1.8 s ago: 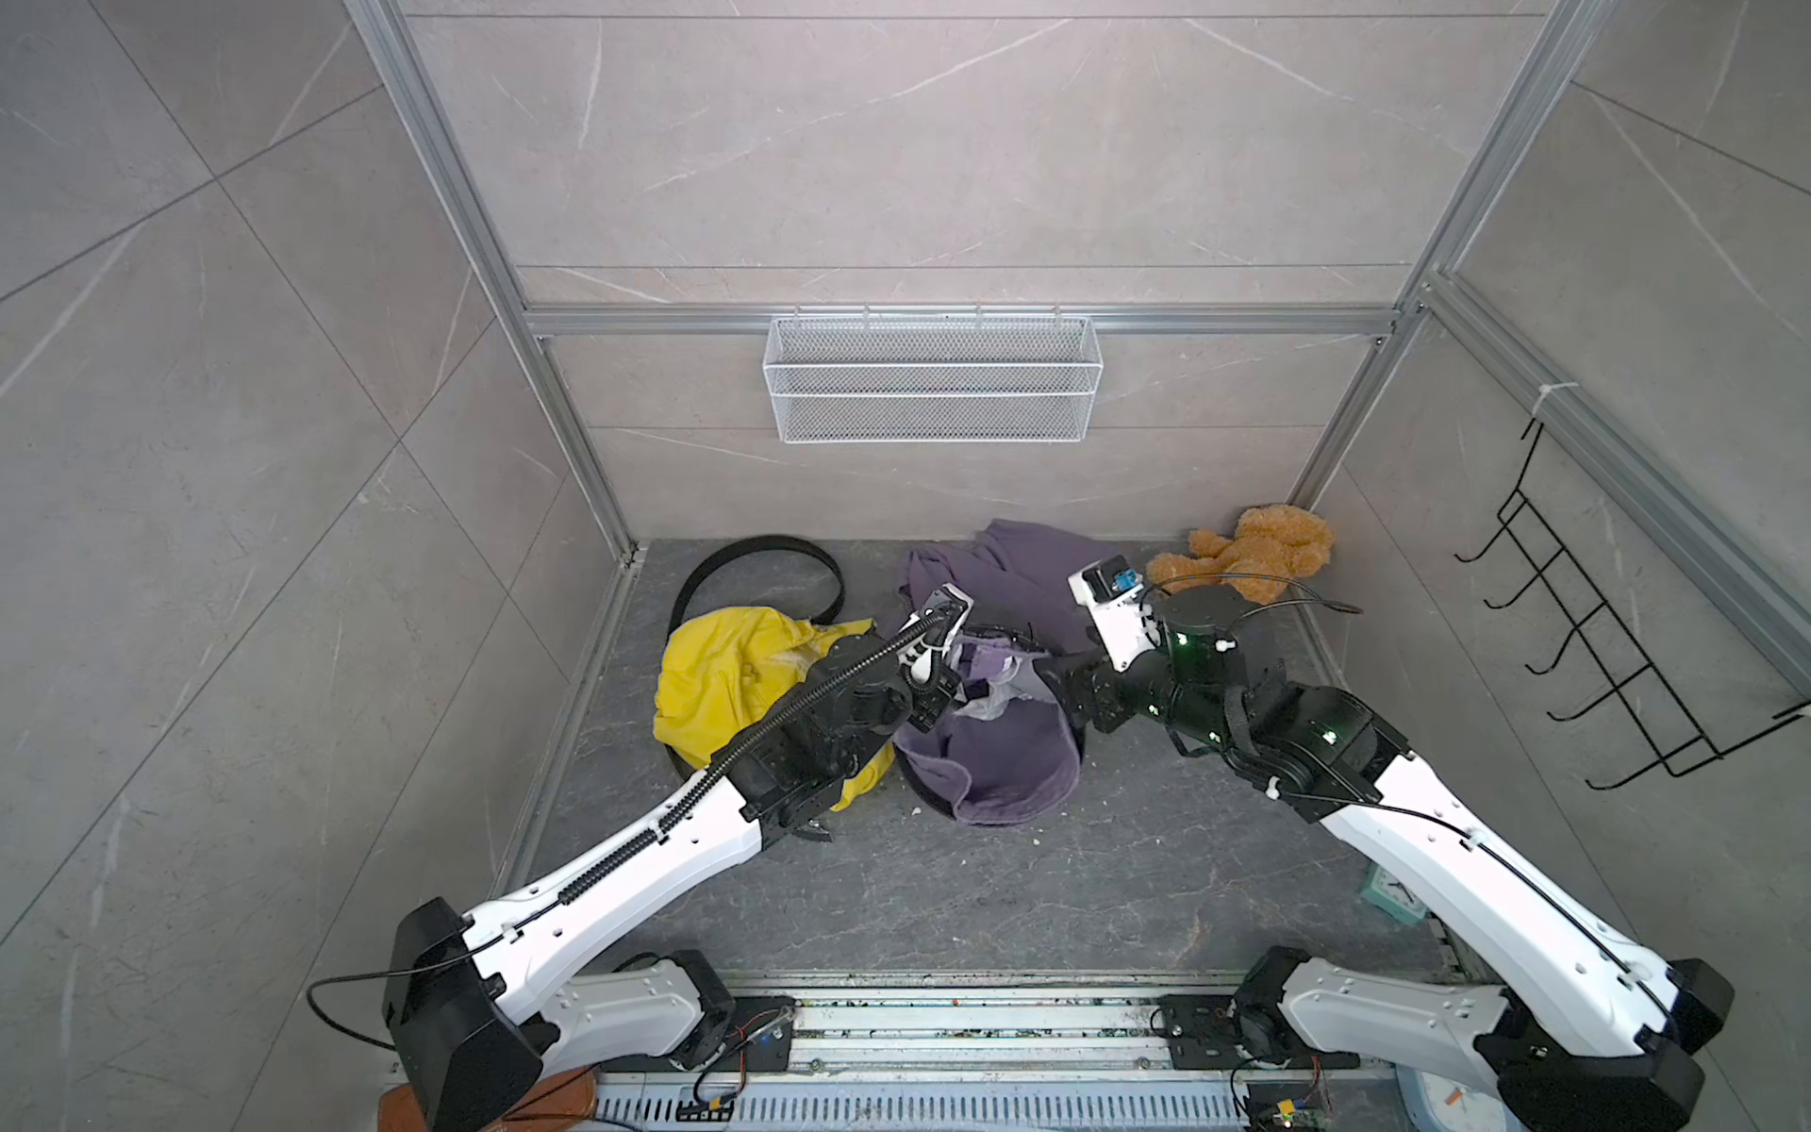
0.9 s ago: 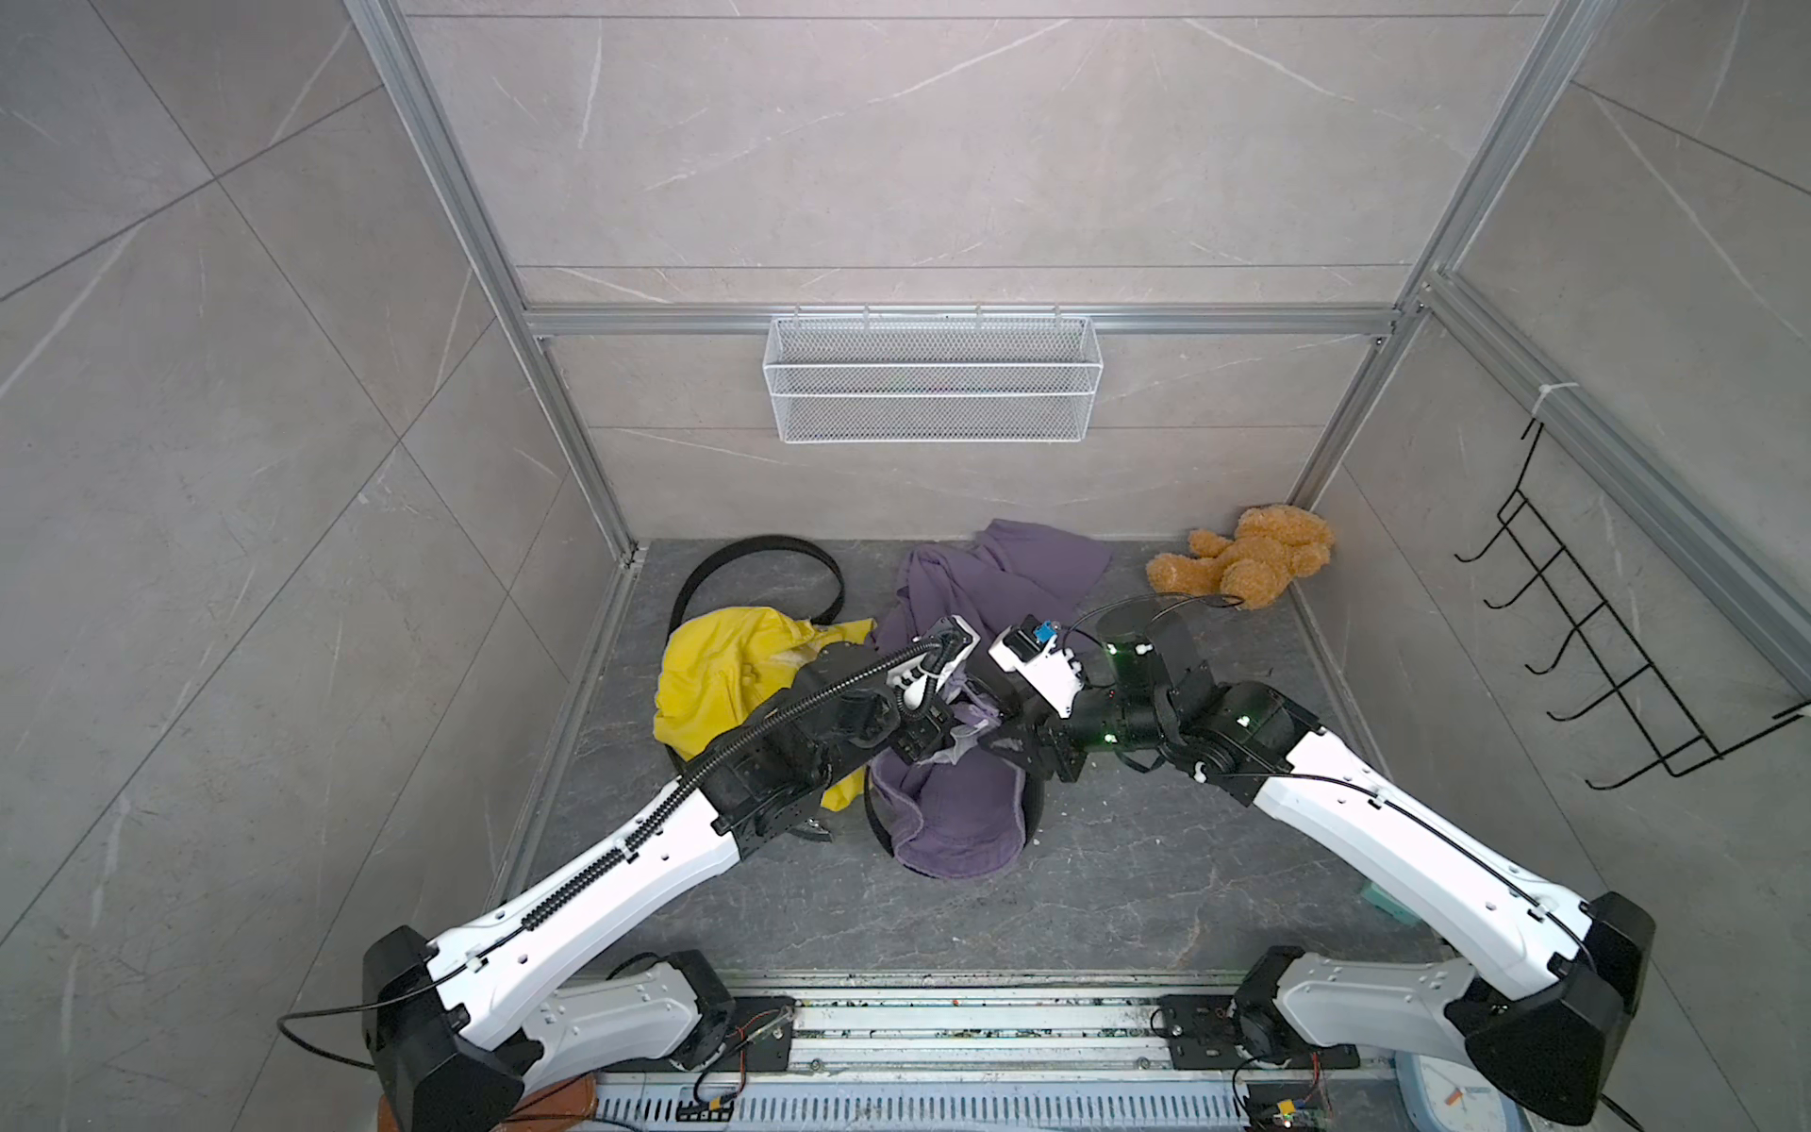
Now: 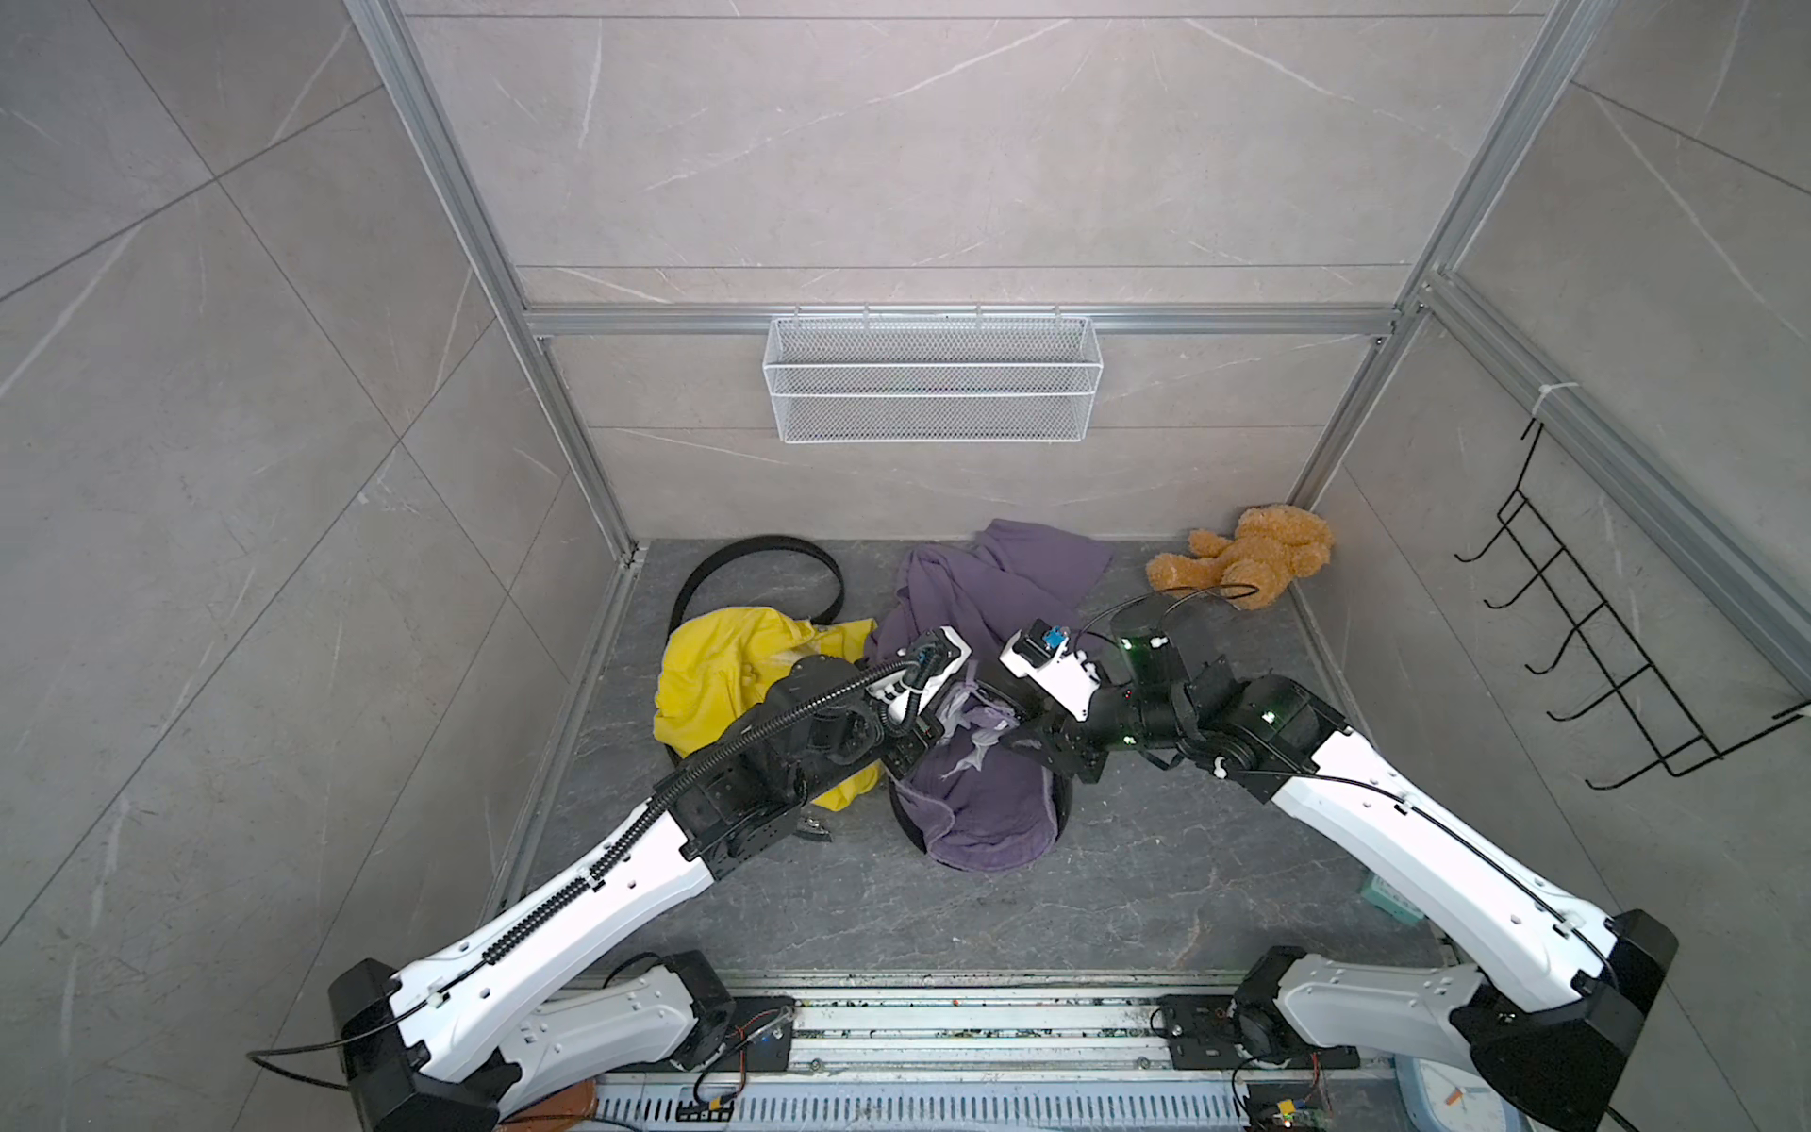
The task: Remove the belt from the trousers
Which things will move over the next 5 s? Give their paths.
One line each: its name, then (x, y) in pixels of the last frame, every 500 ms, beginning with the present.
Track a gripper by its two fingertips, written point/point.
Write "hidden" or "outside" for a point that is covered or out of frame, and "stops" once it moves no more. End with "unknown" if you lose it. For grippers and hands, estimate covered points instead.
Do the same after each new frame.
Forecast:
robot's left gripper: (949, 679)/(951, 682) (955, 697)/(957, 699) (959, 698)/(961, 700) (960, 698)/(963, 700) (957, 695)/(959, 697) (955, 700)/(957, 702) (943, 693)/(945, 695) (916, 684)/(918, 686) (873, 674)/(876, 675) (840, 670)/(842, 670) (815, 670)/(818, 670)
robot's right gripper: (1002, 742)/(1017, 712) (996, 738)/(1015, 690) (985, 720)/(1002, 690) (973, 724)/(990, 695) (972, 716)/(985, 694) (986, 714)/(996, 694) (1002, 707)/(1011, 688) (1011, 702)/(1021, 683) (1022, 691)/(1034, 674) stops

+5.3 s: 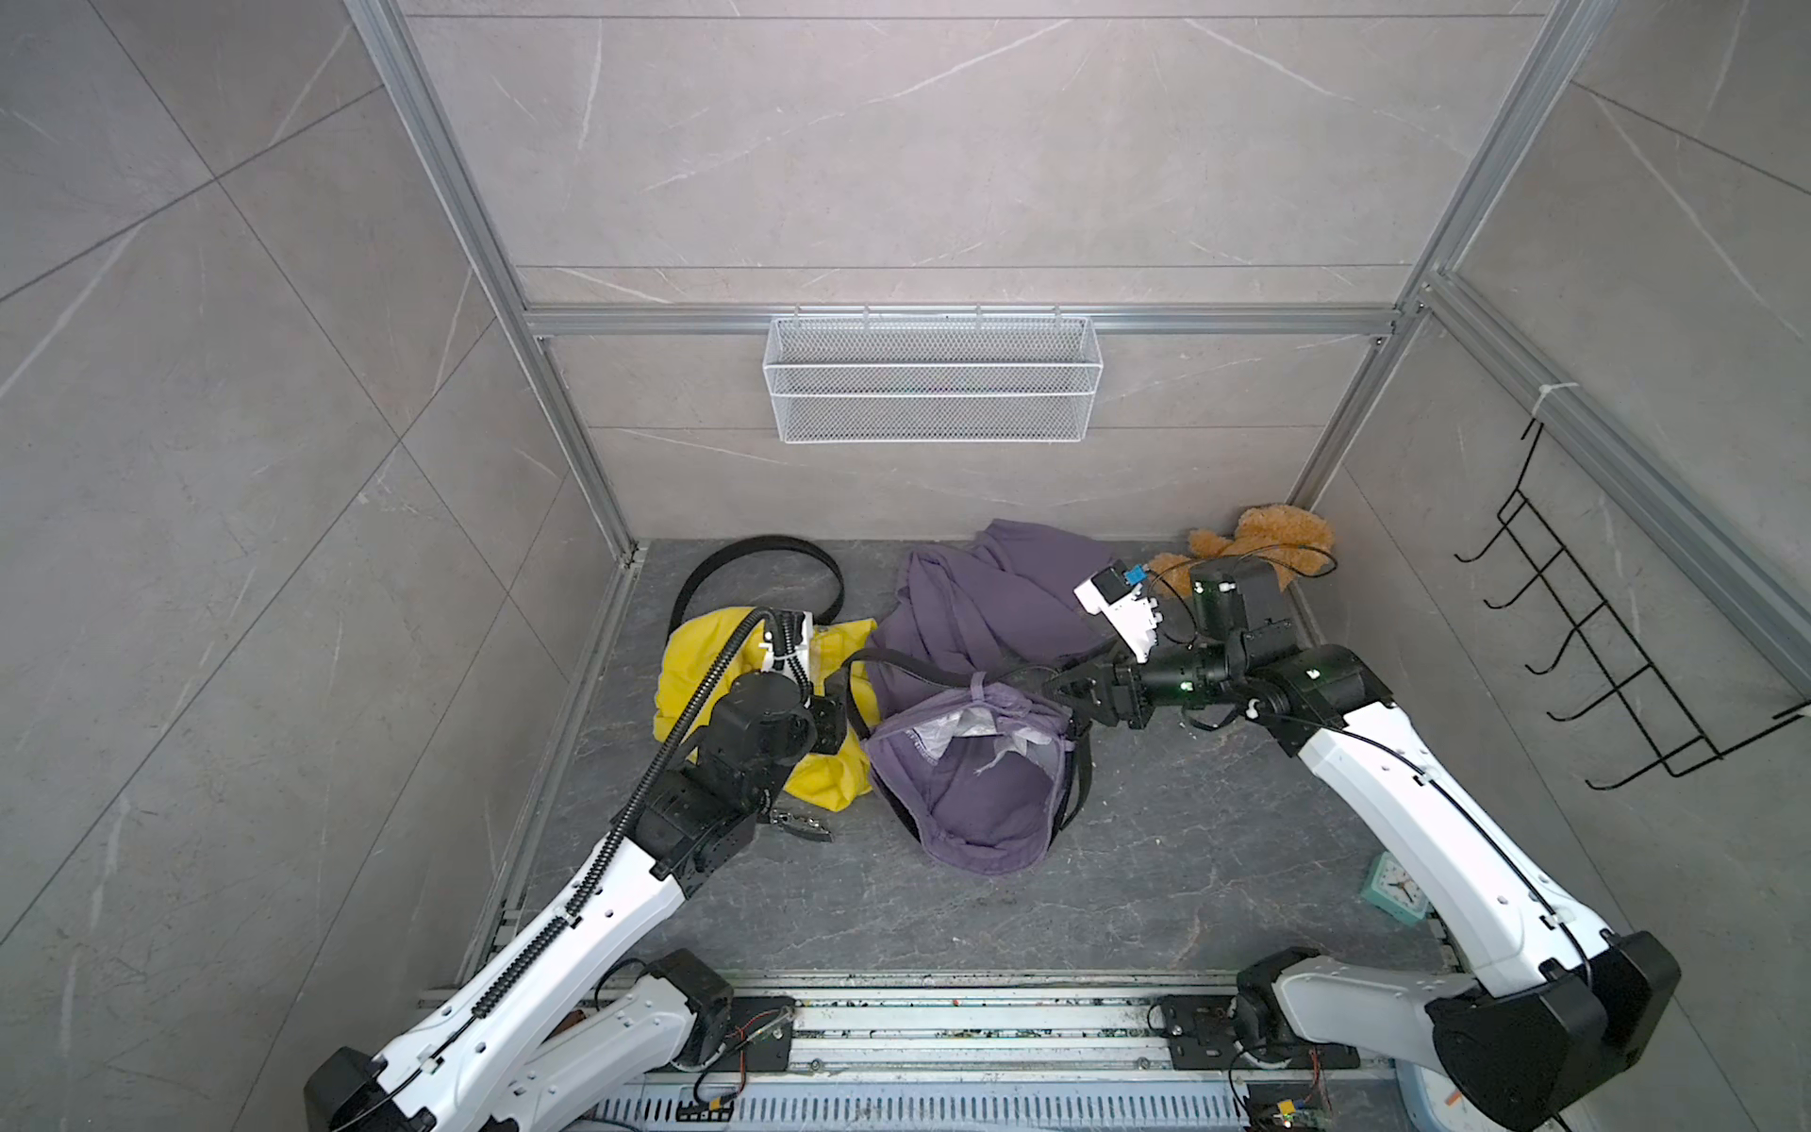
black belt: (968, 744) (1005, 756) (1010, 761) (1013, 761) (1010, 758) (990, 747) (968, 749) (964, 749) (972, 752) (978, 779) (971, 790)
robot's left gripper: (796, 668)/(843, 673) (921, 646)/(967, 682) (973, 671)/(1008, 715) (1000, 666)/(1025, 697) (1014, 668)/(1016, 671) (968, 658)/(970, 660) (922, 655)/(924, 656) (917, 665)/(919, 665) (934, 641)/(975, 662) (982, 642)/(1017, 681) (973, 659)/(975, 661)
robot's right gripper: (1045, 690)/(1058, 674) (1038, 696)/(1052, 680) (1037, 695)/(1050, 679) (1034, 698)/(1047, 682) (1033, 693)/(1046, 676) (1023, 689)/(1035, 670) (1013, 689)/(1024, 669) (1008, 693)/(1018, 672) (1025, 706)/(1036, 688) (1024, 713)/(1033, 695) (1013, 701)/(1023, 682)

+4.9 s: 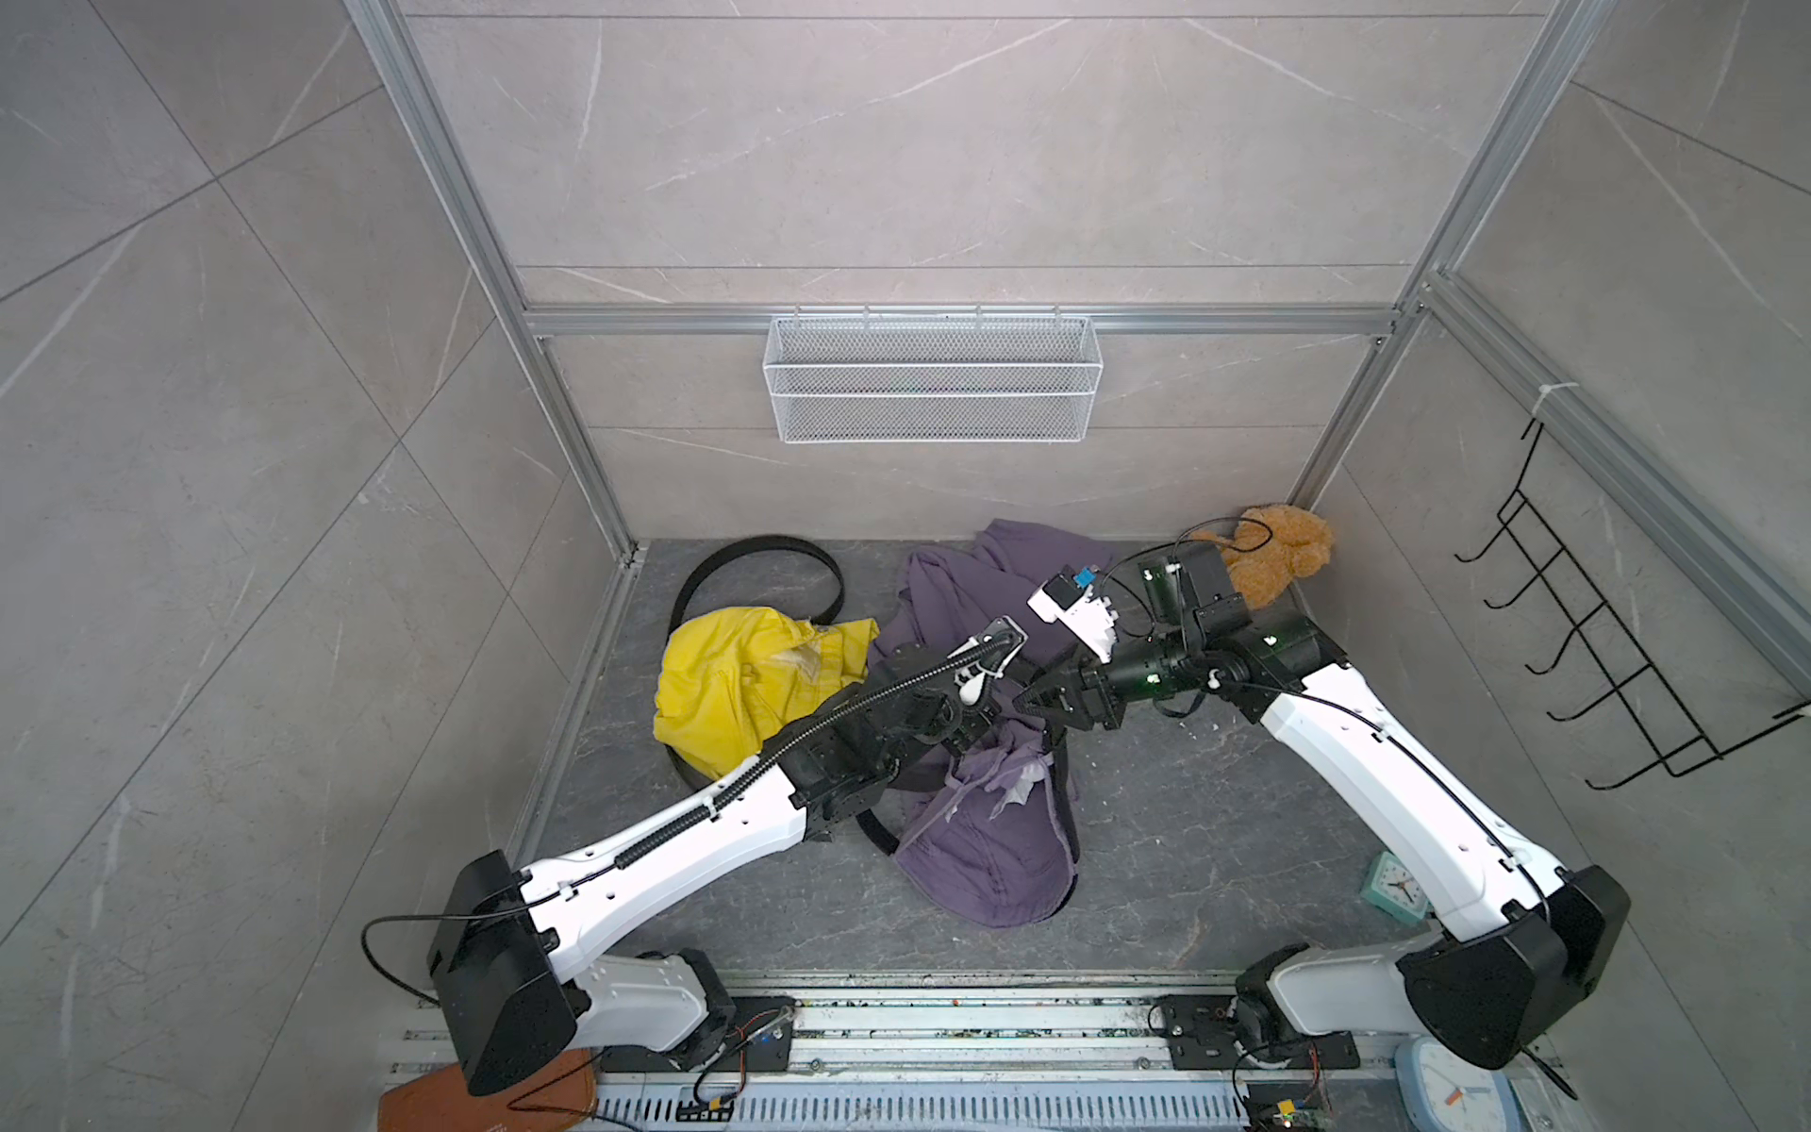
black belt: (973, 790) (959, 792) (959, 795) (954, 792) (954, 792) (954, 792) (948, 792) (948, 775) (954, 779) (945, 790) (926, 804)
robot's left gripper: (982, 662)/(984, 664) (949, 663)/(952, 665) (962, 680)/(964, 681) (953, 676)/(956, 677) (955, 676)/(958, 678) (954, 675)/(957, 677) (948, 680)/(950, 681) (895, 665)/(899, 666) (827, 640)/(830, 640) (814, 676)/(817, 676) (775, 726)/(779, 725)
robot's right gripper: (1018, 706)/(1029, 687) (991, 703)/(999, 683) (993, 708)/(1003, 689) (975, 738)/(1000, 691) (964, 715)/(997, 670) (961, 701)/(986, 671) (970, 696)/(984, 676) (981, 703)/(994, 683) (1003, 707)/(1018, 691) (999, 729)/(1035, 702) (987, 838)/(1021, 796)

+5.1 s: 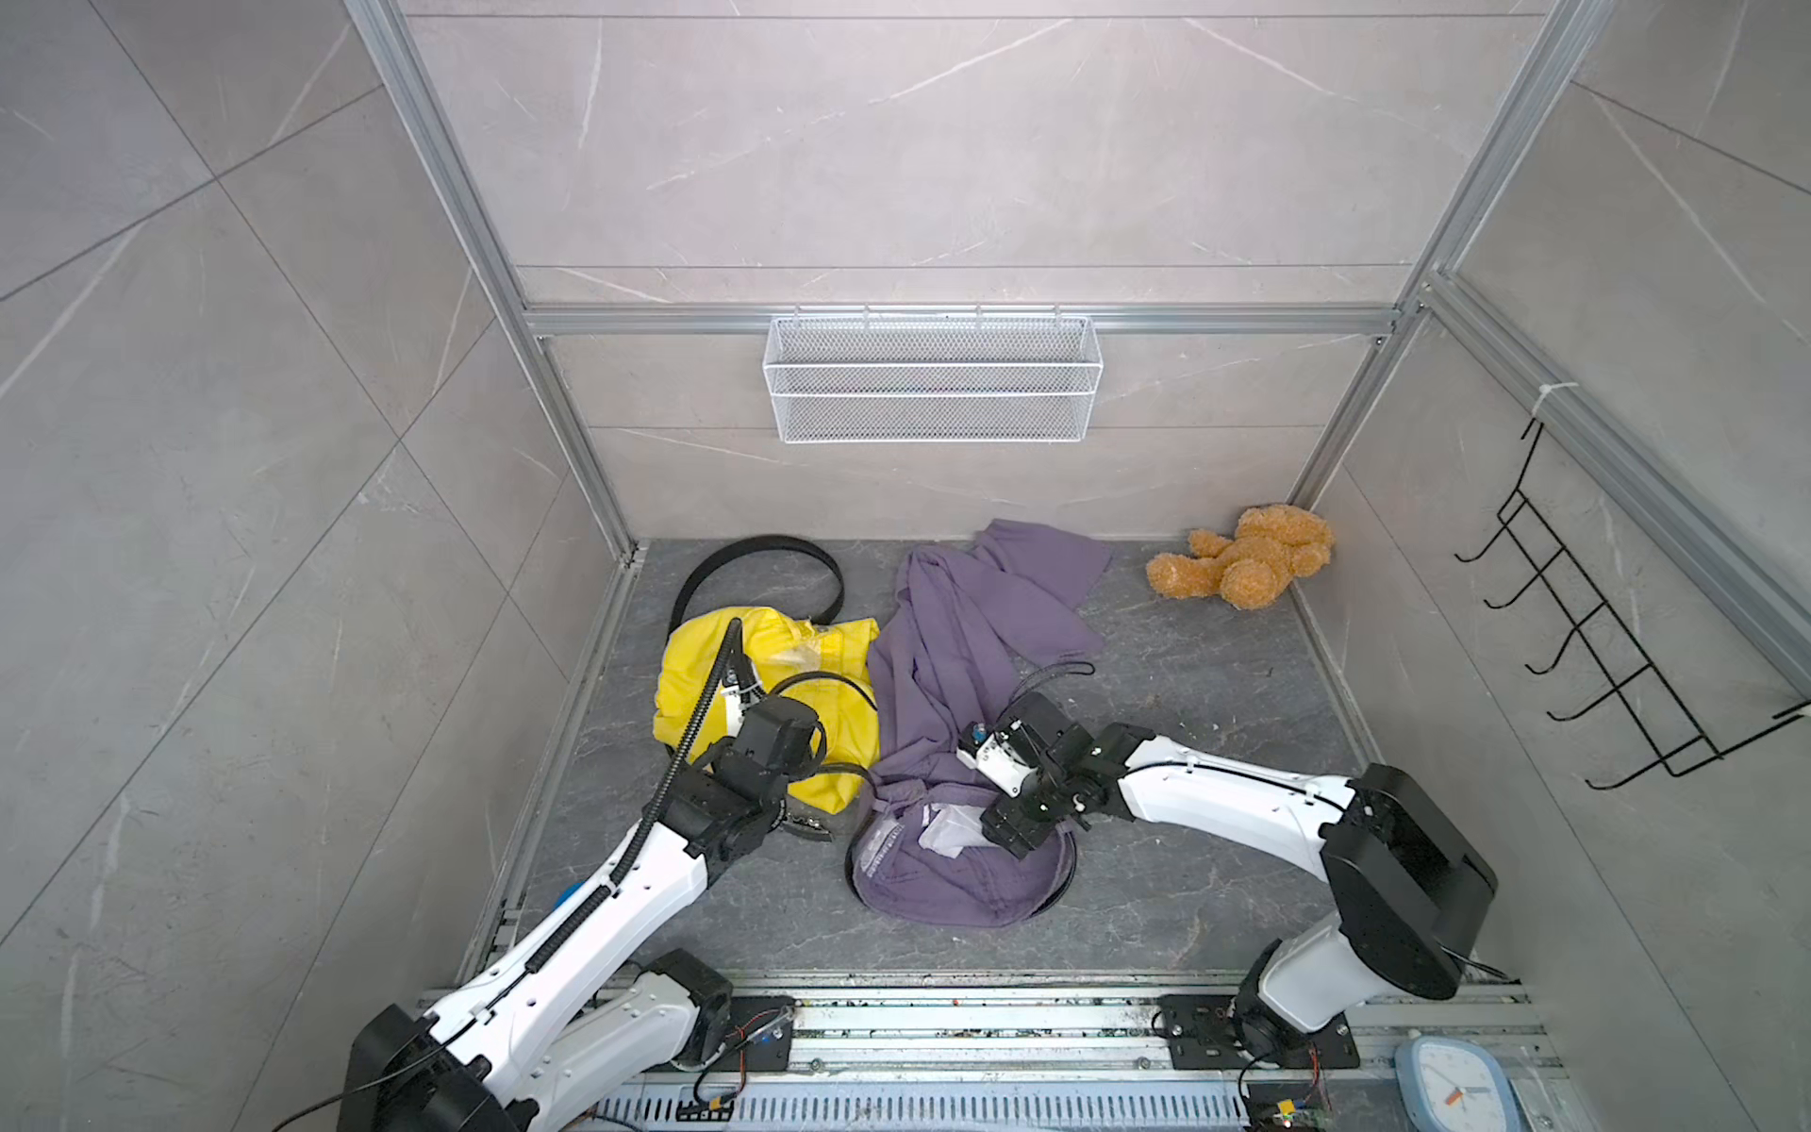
purple trousers: (973, 719) (984, 706) (993, 699) (999, 699) (1002, 699) (1002, 697) (1000, 696) (989, 691) (990, 679) (1003, 665) (1016, 651)
black belt: (923, 807) (937, 784) (953, 772) (971, 779) (978, 780) (974, 776) (972, 774) (947, 764) (933, 740) (937, 709) (941, 678)
robot's left gripper: (765, 730)/(771, 729) (729, 735)/(788, 719) (866, 664)/(922, 684) (905, 698)/(953, 731) (913, 699)/(961, 731) (921, 694)/(962, 719) (941, 694)/(951, 701) (925, 693)/(935, 699) (855, 681)/(865, 685) (751, 649)/(763, 651) (702, 655)/(714, 655)
robot's right gripper: (988, 835)/(1018, 795) (1002, 757)/(1005, 752) (1011, 682)/(1015, 676) (1009, 683)/(1012, 677) (1009, 685)/(1012, 679) (1010, 682)/(1014, 677) (1007, 686)/(1011, 681) (972, 706)/(1013, 652) (1022, 661)/(1075, 627) (1099, 657)/(1137, 640) (1140, 645)/(1180, 636)

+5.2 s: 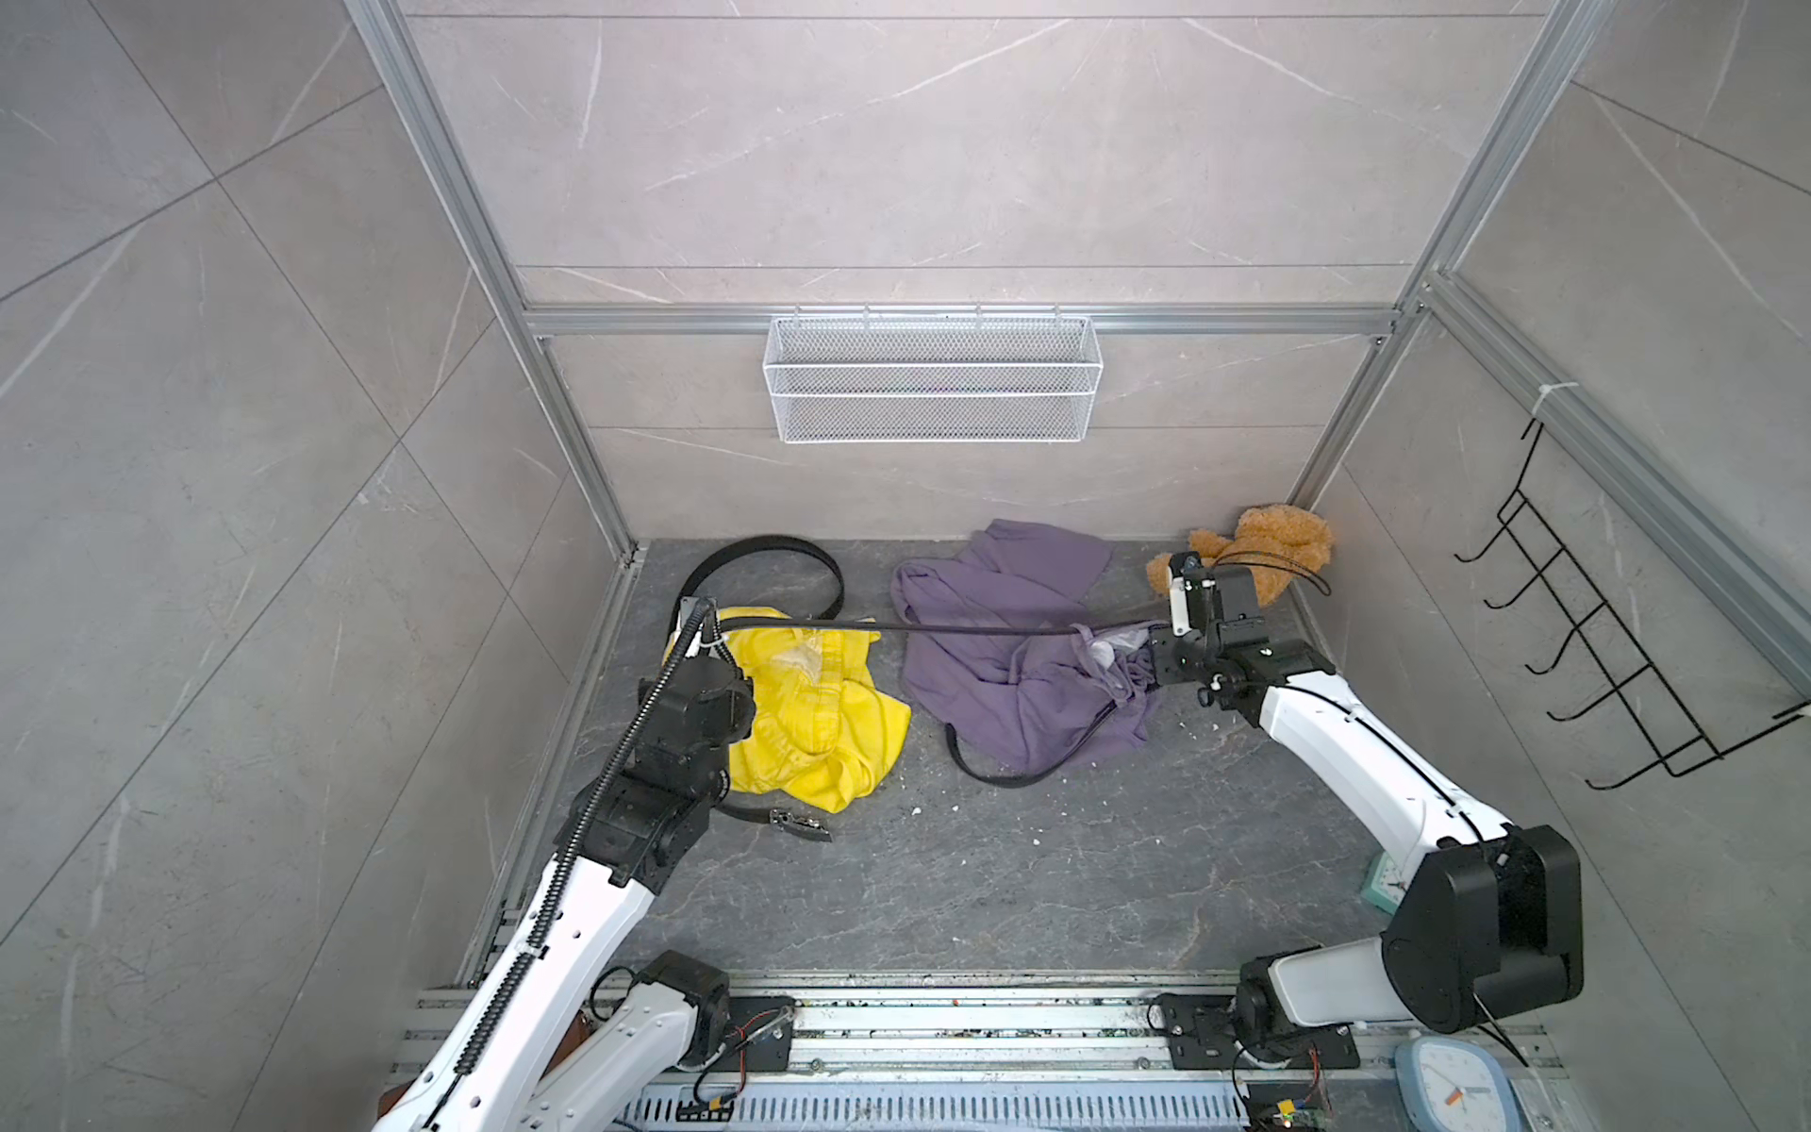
black belt: (942, 665) (941, 693) (943, 718) (963, 723) (990, 719) (985, 722) (985, 722) (977, 708) (959, 674) (927, 626) (907, 596)
robot's left gripper: (689, 660)/(701, 660) (639, 670)/(649, 669) (686, 736)/(694, 734) (763, 702)/(822, 704) (1019, 675)/(1059, 709) (1085, 682)/(1112, 711) (1084, 694)/(1085, 695) (1076, 668)/(1077, 669) (1031, 636)/(1033, 637) (952, 582)/(954, 583) (862, 526)/(864, 527)
robot's right gripper: (1159, 644)/(1199, 639) (1227, 653)/(1262, 657) (1202, 653)/(1236, 653) (1193, 665)/(1234, 665) (1192, 677)/(1246, 680) (1197, 675)/(1252, 679) (1191, 678)/(1256, 684) (1183, 690)/(1245, 697) (1180, 681)/(1227, 686) stops

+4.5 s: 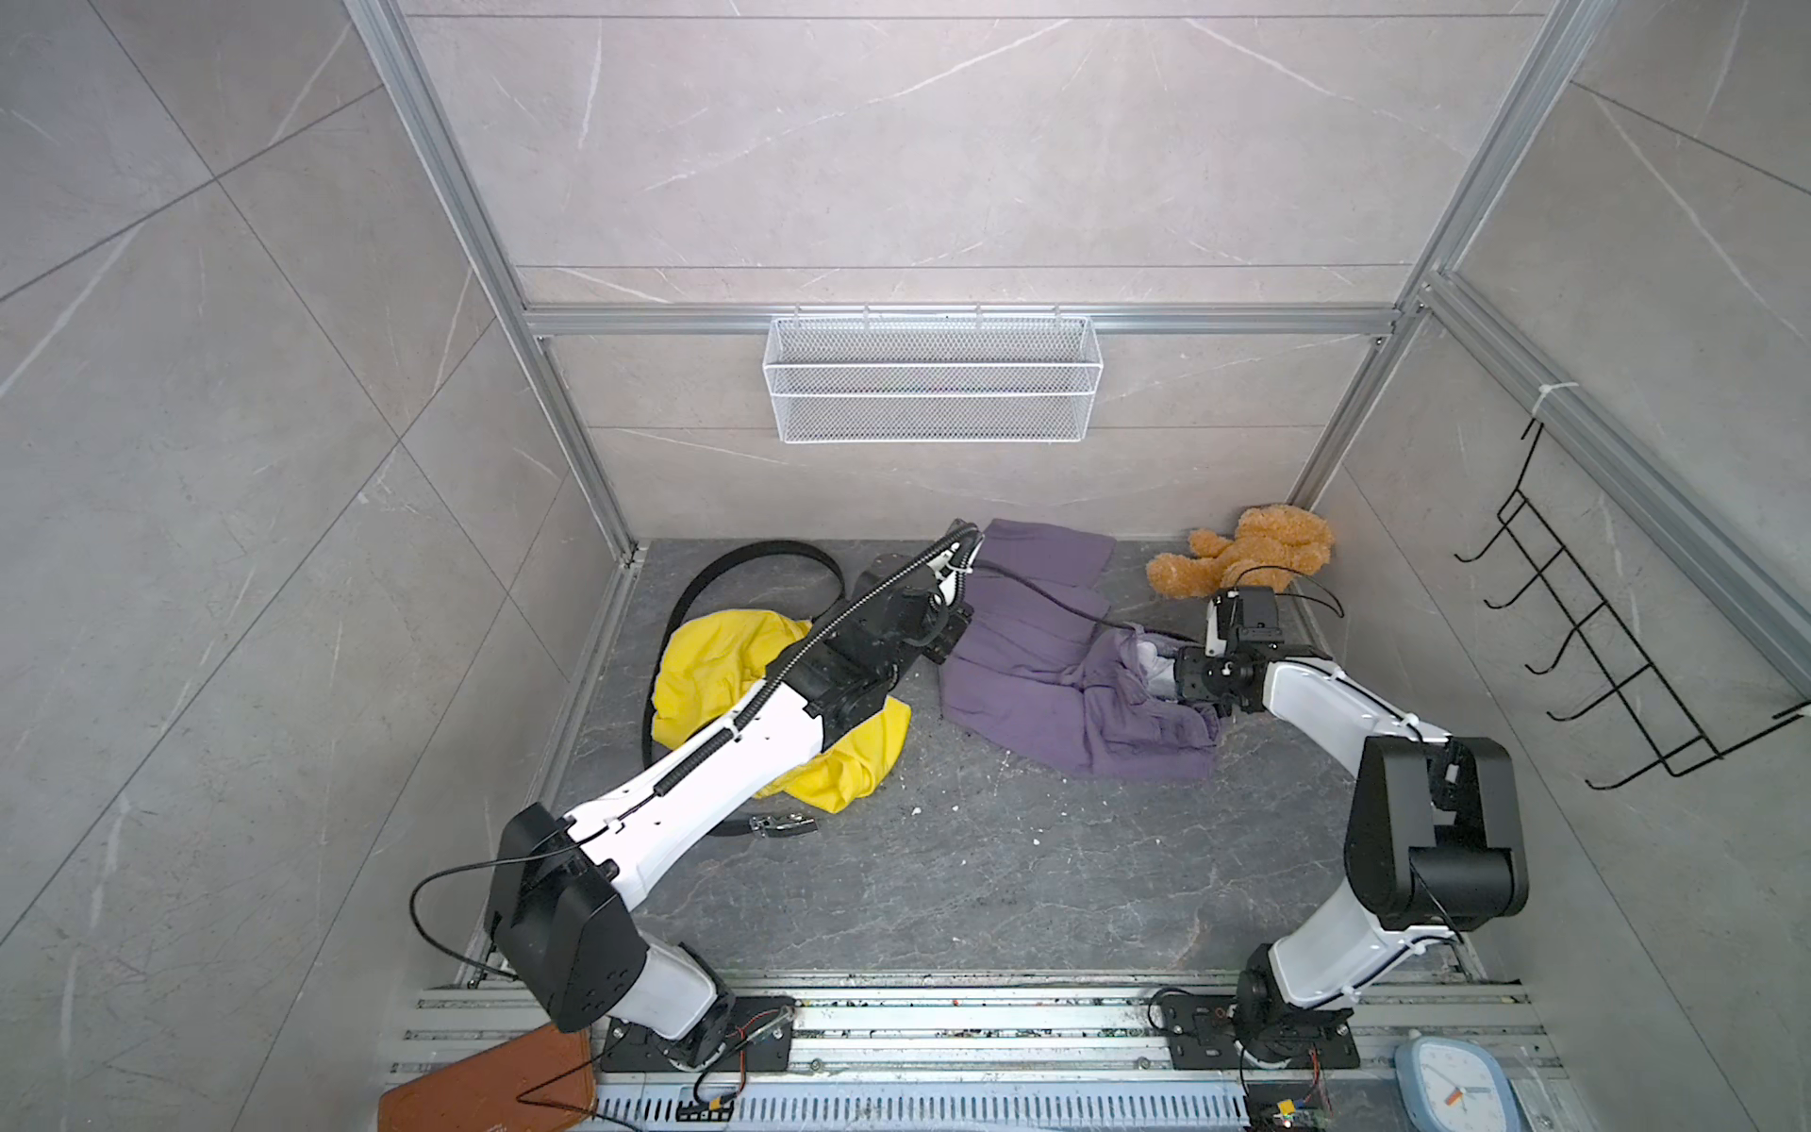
black belt: (925, 623) (906, 594) (879, 577) (820, 587) (962, 537) (997, 474) (1040, 519) (1011, 572) (951, 611) (929, 651) (940, 674)
robot's left gripper: (944, 580)/(946, 581) (858, 523)/(861, 524) (823, 496)/(826, 497) (794, 469)/(796, 470) (970, 410)/(972, 411) (1014, 318)/(1017, 319) (1007, 366)/(1009, 368) (970, 373)/(973, 374) (924, 481)/(926, 481) (921, 525)/(923, 525) (888, 572)/(934, 581)

